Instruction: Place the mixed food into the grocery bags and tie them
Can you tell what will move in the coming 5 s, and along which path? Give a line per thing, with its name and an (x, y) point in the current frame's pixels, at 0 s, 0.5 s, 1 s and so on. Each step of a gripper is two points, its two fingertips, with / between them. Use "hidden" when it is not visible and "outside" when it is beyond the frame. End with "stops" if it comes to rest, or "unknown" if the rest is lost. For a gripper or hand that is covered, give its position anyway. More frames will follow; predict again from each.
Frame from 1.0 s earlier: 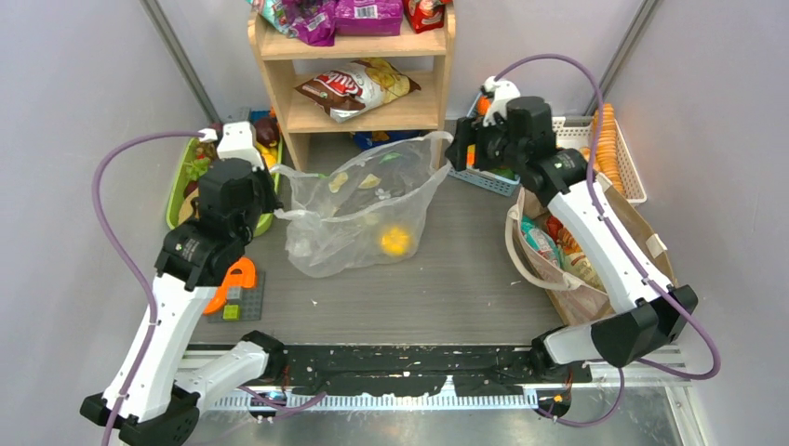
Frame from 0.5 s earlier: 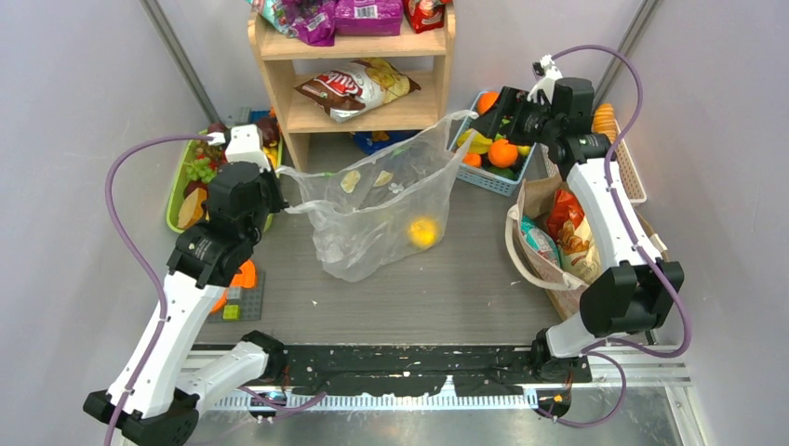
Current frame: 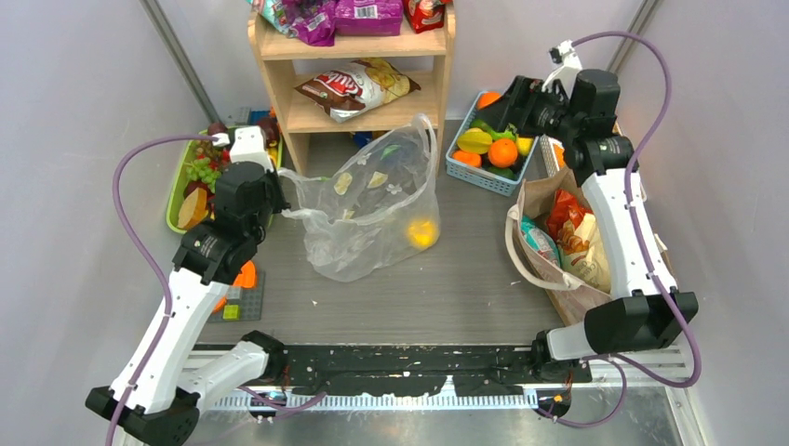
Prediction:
round orange: (503, 153) (503, 153) (502, 154) (501, 152) (459, 124) (379, 168) (377, 222) stops
robot's left gripper: (274, 181)/(276, 181) (275, 184)/(276, 184) (280, 185)/(282, 184) (283, 185)/(285, 185) (288, 185)/(290, 185) (292, 186)/(294, 186) (292, 193)/(293, 193) (292, 211)/(294, 211) (297, 219)/(299, 219) stops
robot's right gripper: (480, 113)/(506, 115) (495, 135)/(528, 139) (491, 145)/(521, 145) (490, 151)/(514, 152) (466, 113)/(495, 106) (363, 181)/(384, 161) (354, 197)/(384, 176) (454, 123)/(495, 115) (480, 133)/(516, 125) (470, 140)/(492, 126) (466, 150)/(483, 135)

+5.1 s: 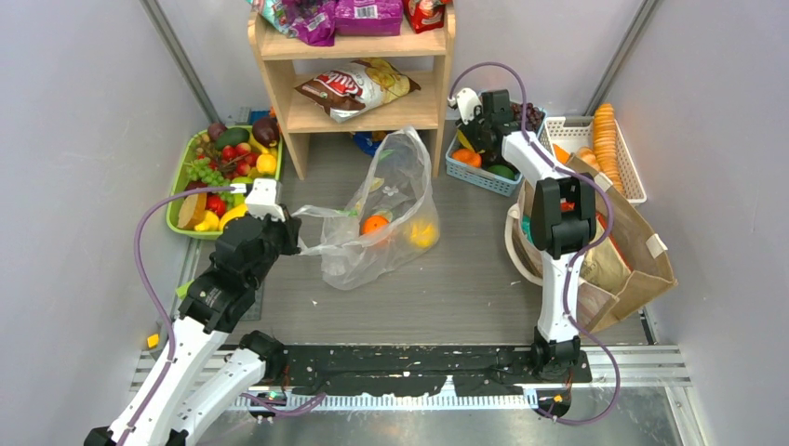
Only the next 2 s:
robot's right gripper: (471, 142)/(477, 136) (474, 140)/(475, 140) (468, 126)/(499, 105) (461, 150)/(485, 128) (464, 150)/(485, 127)

